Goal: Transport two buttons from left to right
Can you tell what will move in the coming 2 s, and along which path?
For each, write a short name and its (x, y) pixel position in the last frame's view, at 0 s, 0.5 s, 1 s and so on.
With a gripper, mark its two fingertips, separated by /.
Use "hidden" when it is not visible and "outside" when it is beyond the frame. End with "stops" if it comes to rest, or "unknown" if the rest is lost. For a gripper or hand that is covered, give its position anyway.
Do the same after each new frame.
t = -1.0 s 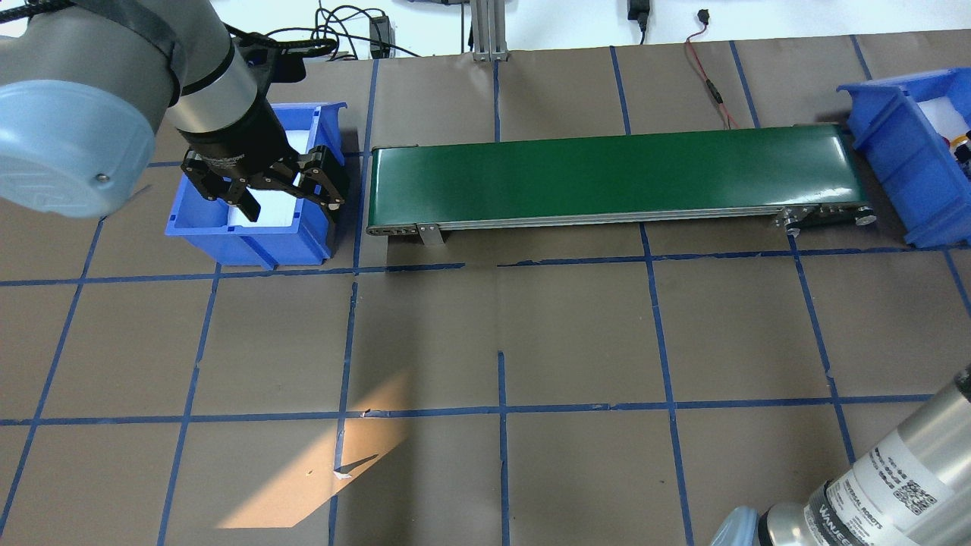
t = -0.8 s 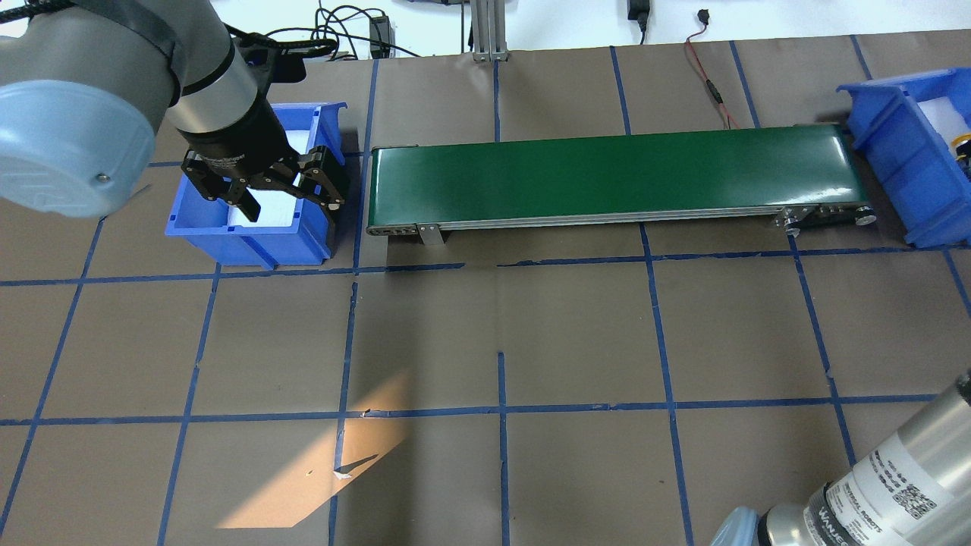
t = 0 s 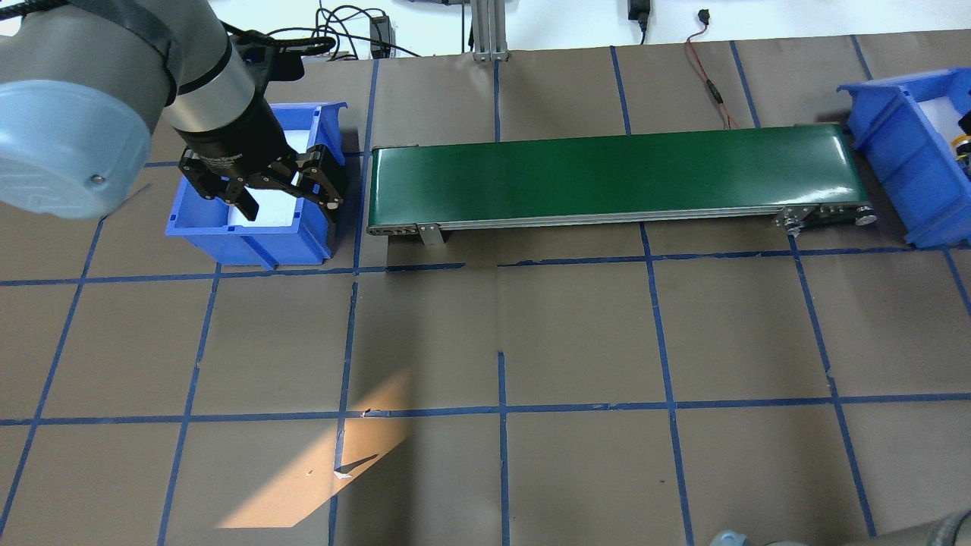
robot's right gripper: (969, 126)/outside (807, 147)/(884, 142) (716, 152)/(793, 143) stops

